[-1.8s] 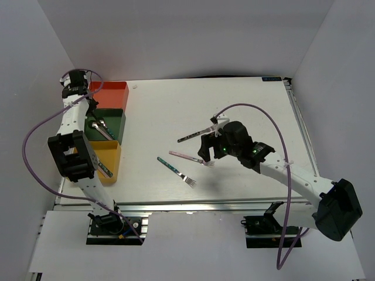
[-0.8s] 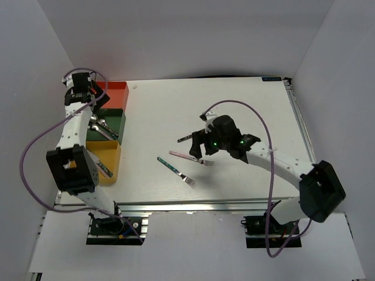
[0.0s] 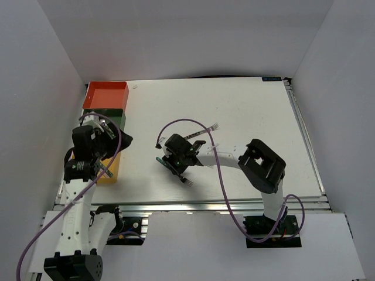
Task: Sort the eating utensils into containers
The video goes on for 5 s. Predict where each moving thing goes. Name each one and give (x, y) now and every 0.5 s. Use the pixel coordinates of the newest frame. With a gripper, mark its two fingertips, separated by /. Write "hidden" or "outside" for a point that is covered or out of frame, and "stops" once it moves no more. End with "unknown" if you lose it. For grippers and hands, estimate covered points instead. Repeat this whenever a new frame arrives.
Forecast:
green-handled fork: (175, 171) (173, 165) (168, 163) (151, 140) (123, 103) (107, 89) (106, 91) (107, 94) (107, 97) stops
robot's left gripper: (116, 146)/(131, 137) (139, 156)/(147, 146) (149, 150)/(154, 142) (146, 133)/(146, 133) (102, 63)/(103, 63) (93, 68)/(94, 67) (92, 69)/(93, 69) (96, 74)/(98, 73) (95, 85)/(106, 78) (93, 80)/(107, 69) (118, 109)/(135, 99)
robot's right gripper: (173, 173)/(176, 170) (173, 166)/(174, 165) (164, 161)/(165, 161) (161, 160)/(174, 150) (197, 150)/(212, 145) (198, 164)/(212, 158) (196, 165)/(209, 159) (195, 166)/(208, 160) (194, 167)/(208, 162) (191, 160)/(206, 154) (187, 157)/(193, 150)

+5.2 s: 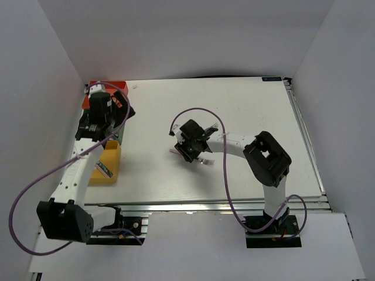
pink-handled fork: (192, 157) (190, 167) (174, 168) (171, 166) (131, 105) (109, 90) (103, 90) (103, 101) stops
black-handled fork: (198, 133) (198, 133) (198, 133) (198, 133) (198, 133) (198, 133) (198, 133) (198, 133) (198, 133) (199, 134) (207, 141)
robot's left gripper: (115, 119)/(132, 109) (140, 152)/(152, 143) (156, 149)/(163, 141) (160, 143)/(161, 142) (120, 85)/(121, 85) (82, 69)/(83, 69) (85, 67)/(86, 66) (85, 79)/(98, 69) (87, 88)/(102, 75) (103, 140)/(120, 130) (140, 145)/(155, 140)
robot's right gripper: (186, 160)/(190, 155) (187, 166)/(188, 165) (171, 166)/(172, 165) (164, 161)/(166, 159) (194, 150)/(210, 144) (202, 166)/(216, 160) (201, 166)/(215, 160) (201, 165)/(216, 161) (195, 136)/(211, 138) (195, 133)/(205, 137) (211, 148)/(212, 148)

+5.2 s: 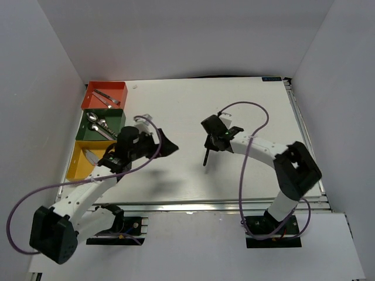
black-handled fork: (209, 143) (203, 134) (182, 125) (119, 91) (103, 85) (102, 95) (104, 100) (106, 103) hidden (106, 103) (106, 103)
black-handled spoon: (101, 125) (101, 125) (101, 125) (101, 125) (101, 125) (101, 125) (100, 128) (100, 132) stops
yellow container: (94, 162) (94, 162) (94, 162) (94, 162) (94, 162) (94, 162) (93, 165) (92, 169) stops
robot's left gripper: (163, 149)/(177, 147) (196, 147)/(205, 146) (205, 149)/(205, 149) (130, 98)/(131, 97) (108, 89)/(108, 88) (109, 92)/(110, 90) (110, 106)/(116, 93) (106, 86)/(116, 72) (80, 123)/(100, 110) (68, 155)/(90, 142) (21, 124)/(48, 107)
robot's right gripper: (209, 145)/(210, 145) (201, 135)/(202, 135) (197, 133)/(212, 137) (227, 133)/(244, 139) (223, 147)/(239, 150) (221, 147)/(237, 149) (219, 147)/(235, 149) (221, 148)/(238, 149) (242, 136)/(262, 135) (254, 148)/(275, 146) (280, 133)/(305, 129)

